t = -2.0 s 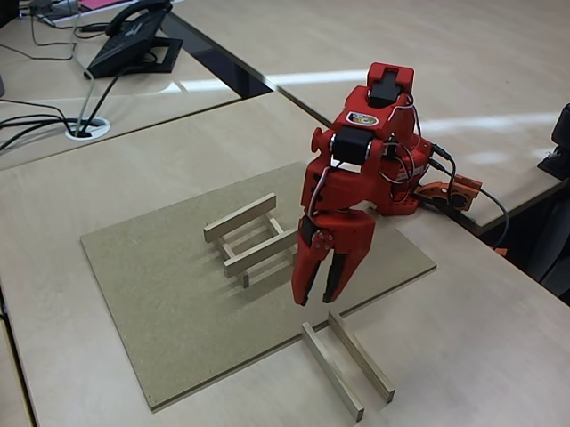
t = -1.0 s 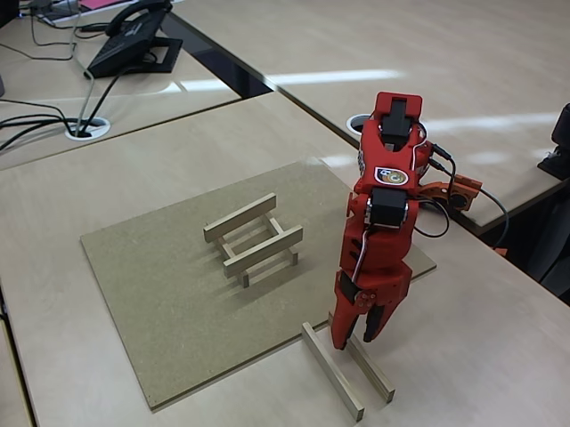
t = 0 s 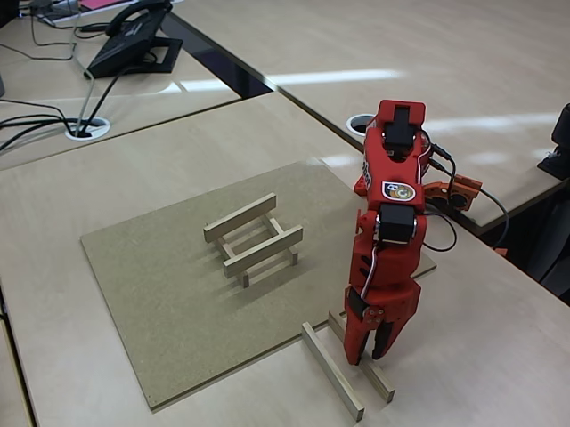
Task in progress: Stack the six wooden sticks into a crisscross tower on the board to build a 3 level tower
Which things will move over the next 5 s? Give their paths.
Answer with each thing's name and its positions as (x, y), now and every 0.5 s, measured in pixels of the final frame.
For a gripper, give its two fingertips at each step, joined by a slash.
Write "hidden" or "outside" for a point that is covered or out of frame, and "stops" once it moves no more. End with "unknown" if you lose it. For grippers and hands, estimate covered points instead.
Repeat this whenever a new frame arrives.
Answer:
wooden stick: (361, 356) (362, 356) (368, 344) (295, 278) (273, 233) (252, 217) (236, 225) (234, 230) (232, 234) stops
gripper: (376, 361)/(362, 363) (369, 361)/(368, 362) (373, 357)/(372, 357) (302, 292)/(301, 292) (280, 241)/(279, 241) (257, 220)/(256, 221) (242, 228)/(241, 228) (240, 237)/(239, 237) (238, 238)/(235, 238) (242, 239)/(230, 242) (243, 235)/(220, 240)

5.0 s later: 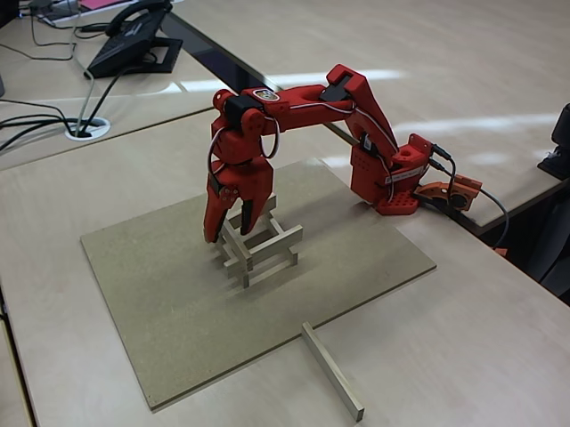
wooden stick: (332, 371) (332, 371) (332, 371) (332, 371) (332, 371) (333, 368) (338, 351) (326, 297) (303, 228) (291, 206) (288, 209)
gripper: (243, 235)/(220, 240) (254, 230)/(230, 233) (293, 267)/(271, 269) (324, 330)/(302, 334) (339, 358)/(319, 362) (342, 372)/(323, 376) (340, 368)/(339, 369) (335, 305)/(333, 305) (306, 230)/(305, 230) (288, 199)/(287, 199) (301, 216)/(300, 216)

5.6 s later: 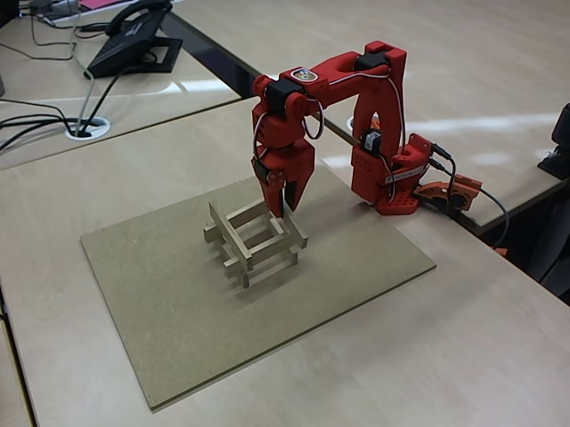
wooden stick: (284, 213) (281, 217) (280, 218) (276, 219) stops
gripper: (287, 214)/(286, 214) (284, 218)/(283, 218) (281, 219)/(280, 220) (281, 221)/(273, 223) (287, 219)/(272, 224) (287, 215)/(262, 223) (285, 205)/(260, 209) (284, 208)/(269, 204) (277, 211)/(270, 204) (279, 199)/(275, 192) (279, 179)/(279, 178)

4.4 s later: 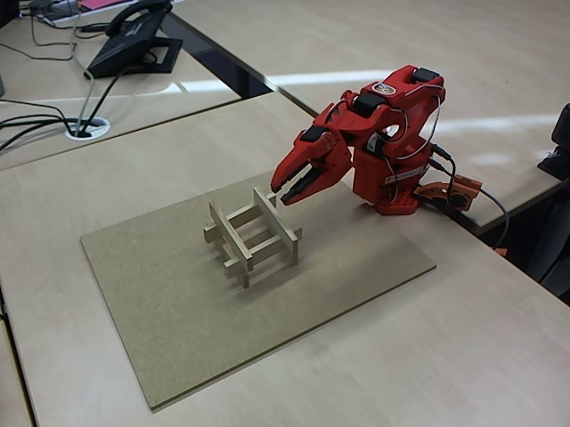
gripper: (280, 203)/(276, 196) (280, 179)/(279, 179) (281, 161)/(281, 161) (283, 139)/(283, 139) (311, 69)/(311, 69) outside outside outside stops

